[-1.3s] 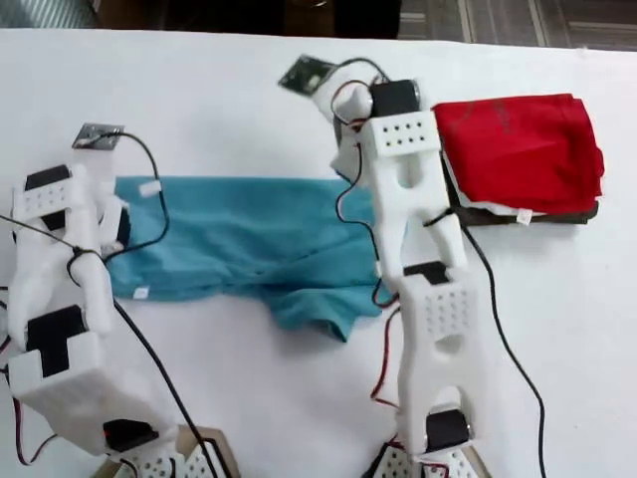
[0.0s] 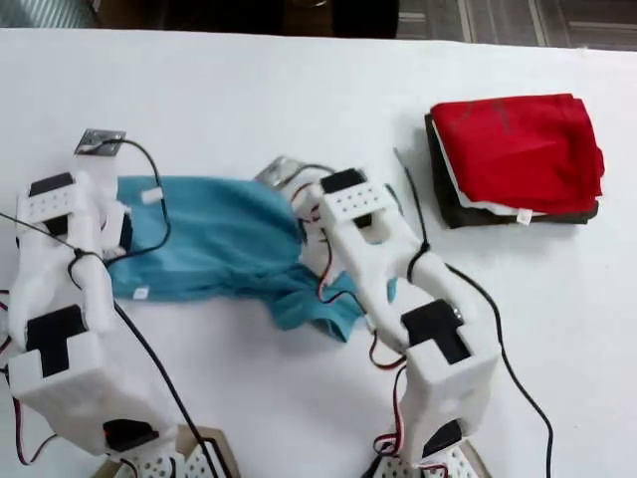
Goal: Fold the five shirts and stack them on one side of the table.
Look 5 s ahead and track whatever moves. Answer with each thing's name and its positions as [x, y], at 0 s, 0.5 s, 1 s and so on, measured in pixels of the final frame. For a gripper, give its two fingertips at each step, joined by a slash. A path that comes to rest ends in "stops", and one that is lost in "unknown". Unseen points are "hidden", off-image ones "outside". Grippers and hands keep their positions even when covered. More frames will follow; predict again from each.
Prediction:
right gripper: [308, 248]/[317, 242] [308, 258]/[318, 252] [309, 267]/[319, 261] [310, 277]/[320, 271] [298, 233]/[310, 226] [297, 246]/[308, 239] [313, 304]/[324, 297] [323, 346]/[336, 337] [330, 342]/[350, 329] [332, 327]/[359, 313] [331, 312]/[359, 297]

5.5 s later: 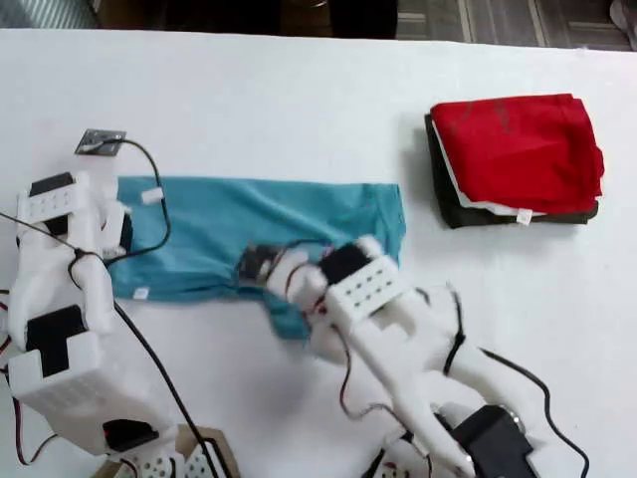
teal shirt: [262, 245] [262, 245] [262, 245] [259, 242] [256, 235] stops
right gripper: [321, 337]/[350, 319] [320, 333]/[347, 317] [331, 319]/[346, 311] [341, 297]/[350, 291] [340, 235]/[349, 231] [334, 223]/[346, 217] [327, 226]/[344, 217] [304, 263]/[320, 253] [280, 251]/[291, 244] [277, 239]/[288, 232] [337, 224]/[348, 220]

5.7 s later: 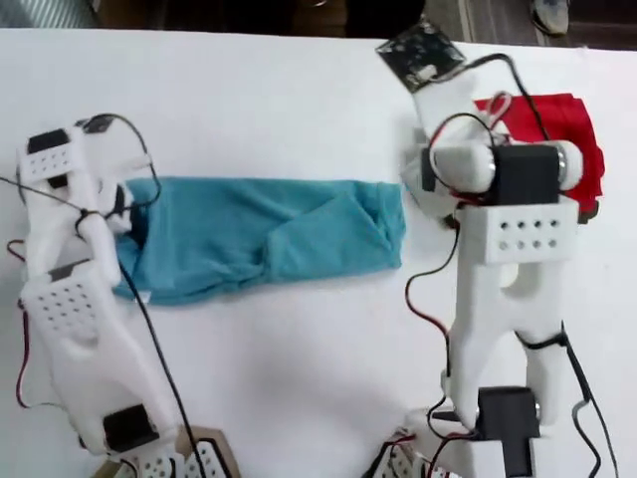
teal shirt: [254, 235] [217, 243] [185, 249] [202, 245] [243, 237] [254, 233] stops
left gripper: [119, 237]/[111, 240] [71, 249]/[63, 253] [35, 252]/[27, 256] [111, 217]/[102, 218] [245, 201]/[235, 198] [252, 201]/[240, 199] [157, 186]/[142, 187] [63, 171]/[44, 175] [7, 238]/[0, 242] [6, 251]/[0, 255] [5, 262]/[0, 265]
right gripper: [421, 204]/[433, 202] [424, 252]/[436, 250] [422, 303]/[434, 301] [408, 341]/[419, 338] [404, 341]/[415, 338] [402, 329]/[413, 326] [397, 302]/[409, 296] [391, 274]/[405, 267] [266, 223]/[283, 212] [245, 221]/[266, 207] [230, 220]/[252, 204]

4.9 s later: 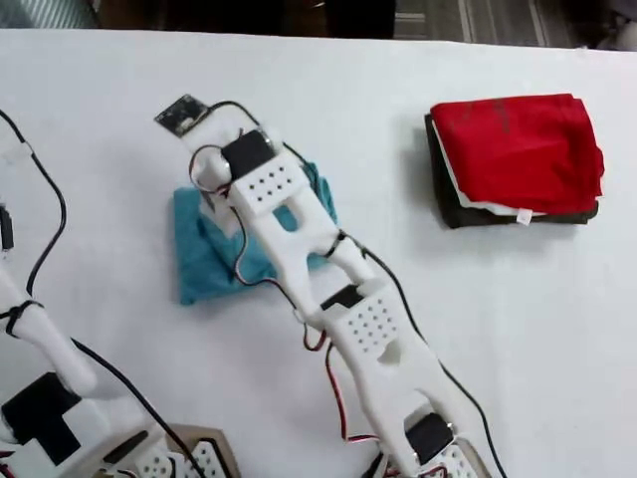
right gripper: [229, 219]/[252, 203] [234, 222]/[252, 210] [239, 225]/[253, 216] [243, 228]/[253, 221] [243, 228]/[253, 221] [232, 245]/[242, 238] [251, 244]/[261, 238] [278, 239]/[288, 234] [310, 245]/[320, 240] [320, 268]/[329, 262] [285, 239]/[299, 230]

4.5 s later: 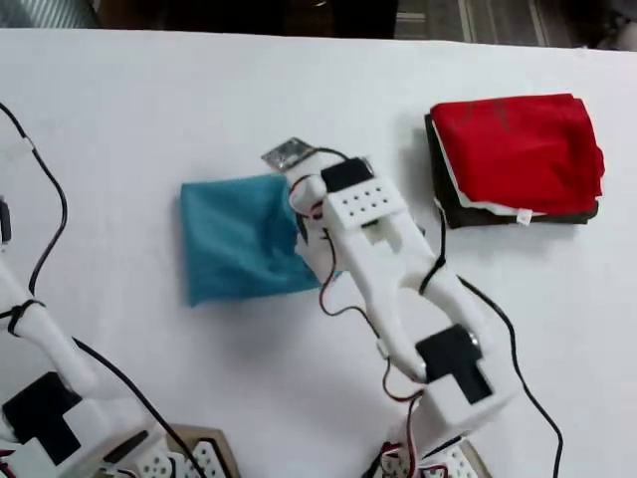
teal shirt: [261, 235] [260, 235] [261, 236] [261, 236] [261, 236] [261, 236] [260, 237] [261, 236] [271, 228] [322, 207] [400, 177]
right gripper: [320, 268]/[329, 262] [285, 239]/[299, 230] [300, 231]/[315, 223] [308, 196]/[334, 185] [300, 192]/[335, 178] [302, 196]/[341, 181] [301, 216]/[326, 206] [301, 232]/[312, 227] [313, 216]/[323, 212] [365, 195]/[375, 192] [444, 169]/[453, 169]

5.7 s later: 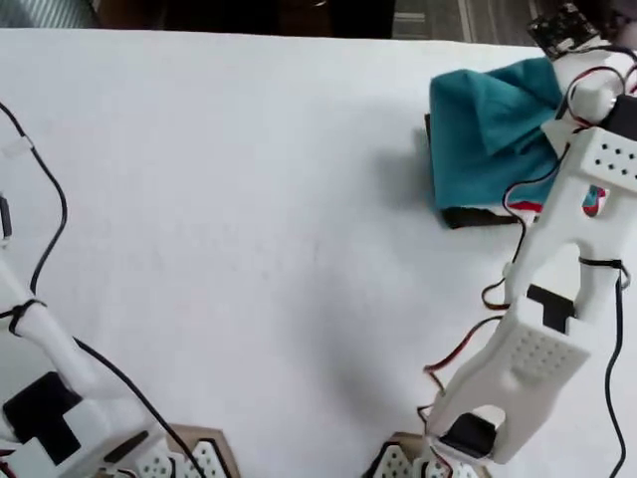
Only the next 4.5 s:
teal shirt: [509, 135] [513, 135] [518, 134] [518, 135] [519, 135] [520, 134] [522, 133] [521, 131] stops
right gripper: [554, 132]/[563, 136] [559, 128]/[571, 134] [563, 124]/[579, 131] [536, 119]/[556, 125] [490, 135]/[511, 140] [517, 133]/[536, 138] [563, 124]/[579, 131] [566, 123]/[580, 129] [557, 123]/[571, 129] [550, 123]/[564, 129]

